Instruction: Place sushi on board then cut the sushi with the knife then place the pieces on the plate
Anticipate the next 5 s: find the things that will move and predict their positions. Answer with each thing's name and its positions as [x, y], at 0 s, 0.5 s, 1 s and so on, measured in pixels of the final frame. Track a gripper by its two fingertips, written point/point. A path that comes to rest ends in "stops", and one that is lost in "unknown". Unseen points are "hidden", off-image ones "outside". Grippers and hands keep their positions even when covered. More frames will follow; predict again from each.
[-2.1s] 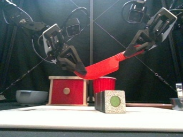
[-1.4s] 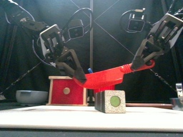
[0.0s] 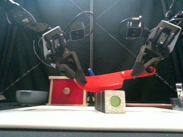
red plastic knife: [111, 80] [113, 86] [114, 93] [113, 97] [112, 93] [111, 80] [112, 78] [114, 80] [116, 82] [115, 82] [114, 83]
left gripper: [85, 84]/[83, 84] [85, 89]/[83, 88] [85, 95]/[83, 94] [86, 98]/[84, 97] [86, 95]/[84, 94] [86, 83]/[84, 82] [86, 82]/[84, 81] [87, 83]/[85, 82] [87, 85]/[85, 84] [87, 85]/[85, 84] [87, 87]/[85, 86]
right gripper: [133, 76]/[134, 78] [134, 82]/[136, 84] [135, 92]/[137, 93] [134, 97]/[135, 98] [132, 93]/[134, 94] [131, 77]/[133, 78] [133, 75]/[135, 76] [137, 78]/[138, 79] [139, 80]/[140, 82] [138, 80]/[140, 82] [137, 81]/[139, 83]

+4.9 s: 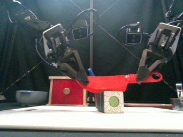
red plastic knife: [115, 82] [111, 90] [112, 90] [113, 87] [113, 81] [114, 74] [121, 78] [124, 80] [124, 88] [124, 96] [124, 76]
left gripper: [87, 85]/[85, 84] [86, 99]/[84, 98] [85, 97]/[83, 96] [85, 93]/[83, 92] [84, 86]/[82, 85] [83, 80]/[81, 79] [90, 81]/[87, 80] [91, 84]/[88, 83] [89, 93]/[87, 92] [85, 101]/[83, 99] [87, 82]/[85, 81]
right gripper: [138, 81]/[139, 82] [132, 83]/[134, 84] [132, 83]/[134, 84] [135, 82]/[136, 84] [135, 76]/[137, 78] [137, 70]/[139, 71] [146, 74]/[148, 76] [149, 77]/[150, 78] [150, 86]/[151, 87] [152, 95]/[153, 96] [151, 73]/[153, 74]

